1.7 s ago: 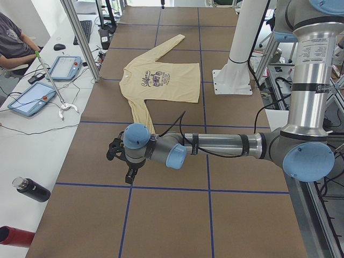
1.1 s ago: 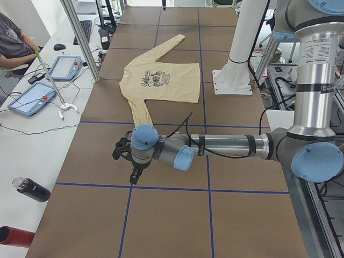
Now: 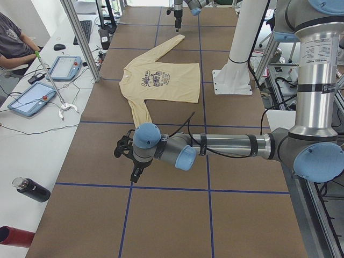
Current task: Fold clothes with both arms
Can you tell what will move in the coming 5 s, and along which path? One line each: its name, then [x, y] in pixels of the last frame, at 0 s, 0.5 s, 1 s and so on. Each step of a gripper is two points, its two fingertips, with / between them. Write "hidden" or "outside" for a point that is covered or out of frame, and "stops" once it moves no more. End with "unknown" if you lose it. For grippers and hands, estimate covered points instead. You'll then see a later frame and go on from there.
robot's left gripper: [136, 178]/[145, 160] [136, 178]/[145, 160] [136, 178]/[145, 160] [136, 178]/[145, 161] [136, 179]/[145, 161] [136, 178]/[145, 161] [136, 176]/[145, 159] [136, 175]/[145, 158] [136, 175]/[145, 158] [136, 175]/[145, 158] [135, 169]/[145, 152]
robot's right gripper: [178, 32]/[180, 29] [180, 35]/[182, 31] [180, 36]/[183, 32] [181, 36]/[183, 33] [181, 35]/[181, 35] [179, 32]/[179, 32] [163, 35]/[163, 35] [144, 50]/[144, 50] [135, 68]/[135, 68] [134, 79]/[135, 79] [130, 82]/[135, 80]

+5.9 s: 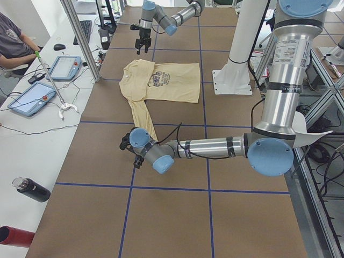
robot's left gripper: [141, 164]/[148, 150] [141, 163]/[146, 151] [142, 159]/[146, 152] [144, 160]/[147, 152] [146, 159]/[148, 153] [149, 150]/[149, 150] [141, 106]/[141, 106] [142, 63]/[142, 63] [143, 46]/[143, 46] [148, 46]/[148, 45] [152, 47]/[152, 47]
robot's right gripper: [139, 55]/[146, 53] [142, 49]/[149, 48] [143, 49]/[150, 47] [143, 49]/[150, 48] [143, 49]/[150, 48] [143, 47]/[150, 45] [145, 36]/[151, 34] [151, 29]/[155, 26] stops

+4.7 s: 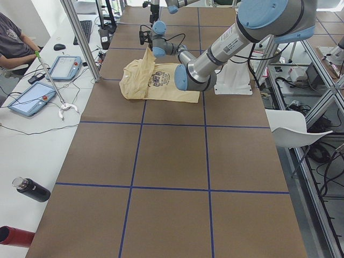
robot's left gripper: [150, 47]/[150, 47] [153, 48]/[152, 45] [152, 54]/[149, 43] [150, 71]/[149, 59] [149, 74]/[148, 62] stops
robot's right gripper: [153, 28]/[157, 25] [153, 30]/[157, 27] [161, 44]/[167, 42] [180, 58]/[187, 56] [193, 63]/[200, 61] [195, 63]/[202, 61] [196, 64]/[202, 62] [196, 64]/[203, 62] [197, 65]/[203, 63] [197, 65]/[202, 63] [200, 64]/[200, 64]

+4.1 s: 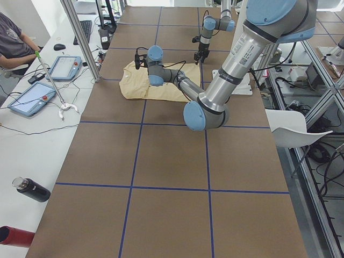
yellow long-sleeve shirt: [159, 81] [159, 81] [160, 81] [160, 81] [160, 80] [161, 80] [161, 80] [161, 80] [164, 79] [167, 79] [167, 79]
robot's left gripper: [149, 75]/[148, 63] [149, 75]/[148, 63] [149, 76]/[149, 65] [160, 90]/[159, 79] [183, 99]/[181, 88] [197, 101]/[194, 92] [199, 102]/[196, 95] [199, 102]/[197, 97] [198, 99]/[198, 99] [205, 95]/[205, 95] [216, 89]/[216, 89]
robot's right gripper: [197, 65]/[203, 63] [198, 65]/[201, 64] [200, 64]/[200, 64] [201, 60]/[201, 60] [202, 59]/[202, 59] [202, 59]/[202, 59] [202, 59]/[202, 59] [202, 59]/[202, 59] [202, 59]/[202, 59] [203, 59]/[203, 59] [208, 55]/[208, 55]

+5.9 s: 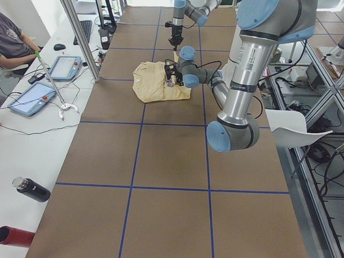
yellow long-sleeve shirt: [162, 80] [156, 80] [155, 80] stops
robot's left gripper: [176, 84]/[176, 84] [155, 85]/[155, 85] [145, 88]/[145, 88] [137, 97]/[137, 97] [136, 99]/[136, 99] [135, 98]/[135, 94] [137, 93]/[137, 89] [138, 94]/[137, 89] [138, 94]/[137, 90] [137, 96]/[137, 92] [138, 98]/[137, 93]
robot's right gripper: [175, 51]/[175, 51] [153, 45]/[153, 45] [141, 53]/[141, 53] [140, 60]/[140, 60] [139, 61]/[140, 61] [133, 57]/[140, 55] [151, 53]/[160, 52] [167, 61]/[174, 60] [170, 64]/[177, 63] [172, 64]/[173, 63] [172, 61]/[172, 61]

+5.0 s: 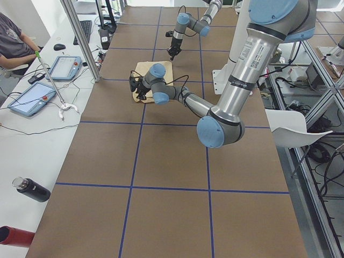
yellow long-sleeve shirt: [153, 82] [153, 82] [153, 82] [155, 80] [157, 79] [160, 77] [167, 75] [175, 72] [180, 70] stops
robot's left gripper: [138, 98]/[137, 93] [138, 99]/[137, 95] [138, 100]/[137, 95] [138, 100]/[137, 95] [138, 100]/[137, 95] [139, 96]/[138, 91] [148, 86]/[147, 81] [164, 84]/[163, 79] [177, 92]/[176, 87] [183, 93]/[181, 88] [183, 91]/[182, 87]
robot's right gripper: [172, 61]/[172, 61] [170, 61]/[171, 61] [168, 62]/[174, 61] [168, 63]/[173, 63] [170, 63]/[170, 63] [179, 59]/[179, 59] [206, 61]/[207, 60] [205, 57]/[210, 55] [180, 49]/[189, 49] [166, 49]/[175, 49] [164, 48]/[173, 48]

